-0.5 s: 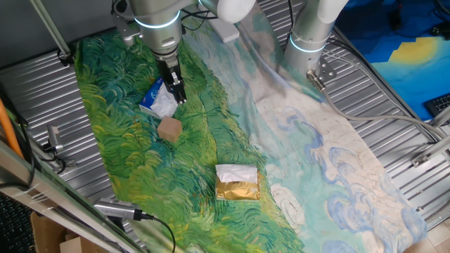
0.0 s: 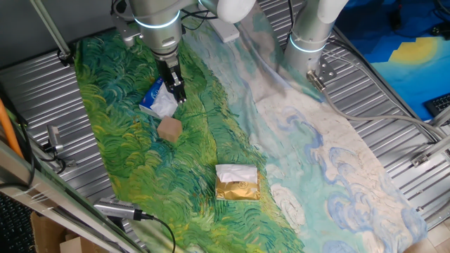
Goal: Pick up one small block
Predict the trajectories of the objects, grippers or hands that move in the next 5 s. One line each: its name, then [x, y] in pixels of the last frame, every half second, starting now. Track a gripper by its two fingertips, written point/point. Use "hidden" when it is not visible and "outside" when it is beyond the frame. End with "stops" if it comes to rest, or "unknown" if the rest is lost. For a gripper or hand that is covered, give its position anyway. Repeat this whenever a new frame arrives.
gripper: [180, 101]/[168, 81] [178, 97]/[170, 89] [174, 93]/[174, 93] [174, 93]/[174, 93] [174, 93]/[174, 93] [174, 94]/[174, 94] [175, 112]/[163, 104] [172, 125]/[150, 113] [177, 132]/[153, 120] [180, 135]/[157, 123] [183, 138]/[159, 126]

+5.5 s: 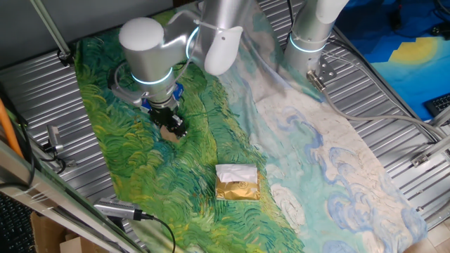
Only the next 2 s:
small wooden block: [172, 130] [169, 127] [165, 114] [169, 92] [167, 82]
gripper: [180, 137]/[162, 127] [175, 132]/[160, 124] [171, 117]/[156, 108] [176, 95]/[160, 85] [171, 86]/[156, 75]

